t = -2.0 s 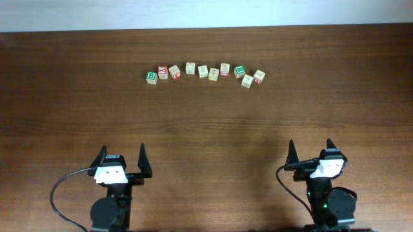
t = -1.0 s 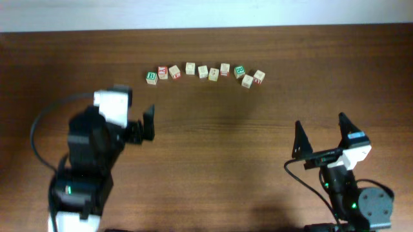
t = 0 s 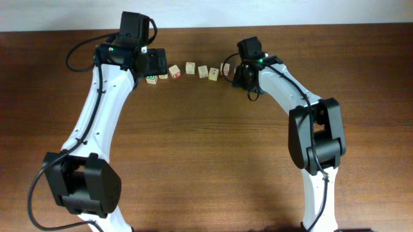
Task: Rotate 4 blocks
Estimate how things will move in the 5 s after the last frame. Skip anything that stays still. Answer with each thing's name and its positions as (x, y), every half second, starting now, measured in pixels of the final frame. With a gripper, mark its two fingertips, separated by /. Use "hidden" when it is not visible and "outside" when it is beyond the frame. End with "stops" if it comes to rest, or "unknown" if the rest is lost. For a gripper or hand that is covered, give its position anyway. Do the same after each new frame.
wooden block with red Q: hidden (247, 84) (248, 125) (248, 125) (250, 125) (254, 126) stops
wooden block with red U: hidden hidden hidden (257, 80) (245, 109) (238, 127) stops
wooden block with yellow side: (214, 74) (214, 74) (214, 74) (214, 74) (214, 74) (214, 74) hidden (224, 99) (196, 139) stops
robot's right gripper: (238, 81)/(254, 85) (246, 83)/(252, 84) (239, 116)/(253, 116) (250, 71)/(264, 78) (226, 99)/(233, 99) (227, 110)/(243, 110) (206, 71)/(220, 72) (215, 83)/(223, 84) (205, 106)/(218, 105) (197, 68)/(213, 61) (205, 79)/(212, 77)

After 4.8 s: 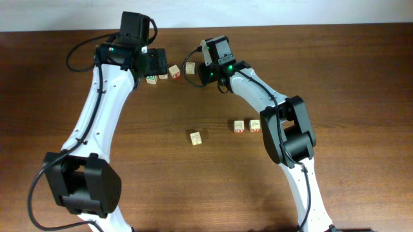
wooden block with yellow side: (196, 139) (196, 139) (196, 139) (196, 139) hidden (206, 131) (208, 133) (212, 132) (222, 128) stops
pale wooden block: hidden (217, 124) (217, 131) hidden hidden (217, 131) (218, 131) (221, 130) (232, 128) stops
robot's left gripper: (126, 67)/(159, 63) (127, 67)/(159, 63) (127, 67)/(159, 63) (120, 66)/(151, 60) (96, 80)/(126, 66) (96, 81)/(126, 66) (96, 83)/(126, 68) (96, 83)/(126, 69) (96, 84)/(126, 70) (84, 69)/(96, 64) (155, 72)/(155, 72)
robot's right gripper: (200, 70)/(207, 67) (213, 123)/(222, 121) (209, 128)/(223, 126) (174, 146)/(185, 139) (187, 141)/(195, 138) (191, 121)/(197, 120) (197, 124)/(203, 123) (198, 132)/(204, 130) (212, 123)/(217, 123) (250, 107)/(252, 107) (242, 119)/(243, 119)

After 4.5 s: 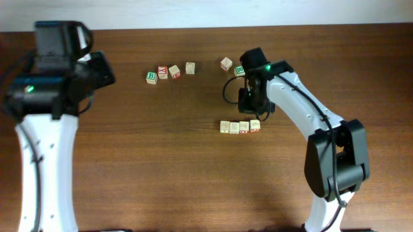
wooden block with red Q: (255, 126) (255, 126) (255, 128) (255, 130) (252, 129) (236, 128) (223, 127) stops
wooden block with red U: (244, 128) (244, 129) (244, 129) (244, 129) (242, 129) (227, 128) (214, 127) stops
wooden block with yellow side: (225, 127) (225, 127) (225, 127) (225, 127) (222, 127) (208, 126) (195, 126) stops
pale wooden block: (234, 128) (234, 128) (234, 128) (234, 128) (232, 128) (218, 127) (205, 127) stops
robot's left gripper: (94, 70)/(100, 68) (155, 72)/(155, 72) (158, 72)/(158, 72) (159, 75)/(159, 75) (159, 76)/(159, 76) (159, 76)/(159, 76) (164, 91)/(164, 91) (186, 117)/(186, 117) (190, 125)/(190, 125) stops
robot's right gripper: (250, 109)/(250, 109) (242, 119)/(242, 119) (254, 117)/(254, 117) (250, 120)/(250, 121) (269, 132)/(269, 132) (238, 125)/(238, 125) (243, 113)/(244, 113) (242, 122)/(242, 122) (240, 125)/(241, 125) (235, 126)/(235, 126) (239, 121)/(239, 121)

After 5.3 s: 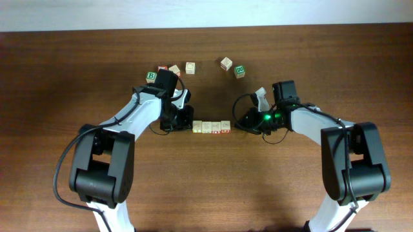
wooden block with red Q: (225, 127) (225, 126) (228, 127) (244, 130) (248, 131) (239, 130) (225, 128) (223, 127) (223, 129) (224, 130) hidden
robot's right gripper: (235, 126)/(235, 126) (231, 126)/(231, 126) (227, 125)/(227, 125) (229, 124)/(229, 124) (255, 132)/(255, 132) (242, 132)/(242, 132) (231, 130)/(232, 130) (227, 127)/(227, 127) (230, 131)/(232, 131) (212, 138)/(212, 138) (212, 136)/(212, 136)

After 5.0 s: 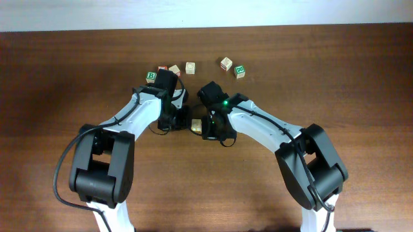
wooden block with red Q: hidden (224, 130) hidden hidden (224, 127) (223, 127) (223, 127) (220, 125) (217, 123) (210, 120) (202, 116)
wooden block with red U: hidden (214, 128) (214, 128) (214, 128) (215, 128) (214, 128) (214, 128) (211, 125) (208, 123) (203, 121) (197, 119)
wooden block with yellow side: (196, 125) (196, 125) (196, 125) (196, 125) (196, 125) (196, 124) (196, 124) (193, 124) (190, 123) (188, 123) (187, 125)
pale wooden block: hidden (205, 127) (205, 127) (205, 127) (205, 127) (205, 127) (205, 127) (202, 125) (199, 124) (196, 122) (192, 121)
robot's left gripper: (189, 127)/(189, 127) (189, 126)/(189, 126) (189, 126)/(189, 126) (189, 126)/(189, 126) (190, 126)/(190, 126) (183, 123)/(183, 123) (190, 124)/(190, 124) (191, 125)/(191, 125) (186, 124)/(186, 124) (182, 124)/(182, 124) (180, 126)/(180, 126)
robot's right gripper: (212, 136)/(212, 136) (228, 137)/(229, 137) (221, 136)/(222, 136) (241, 114)/(241, 114) (234, 128)/(234, 128) (229, 128)/(230, 128) (229, 128)/(230, 128) (229, 127)/(229, 127) (222, 123)/(222, 123) (215, 119)/(215, 119) (205, 116)/(205, 116)

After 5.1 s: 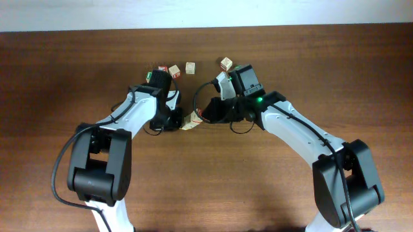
robot's left gripper: (180, 128)/(180, 128) (181, 131)/(181, 131) (166, 127)/(166, 127) (166, 127)/(166, 127) (138, 90)/(151, 90) (123, 88)/(157, 90) (122, 88)/(157, 90) (122, 88)/(157, 90) (94, 109)/(132, 109) (100, 146)/(136, 146) (100, 146)/(136, 146)
robot's right gripper: (202, 116)/(202, 116) (193, 119)/(194, 119) (190, 113)/(190, 113) (188, 113)/(190, 112) (247, 92)/(259, 90) (301, 130)/(343, 125) (290, 137)/(327, 128) (285, 144)/(319, 136) stops

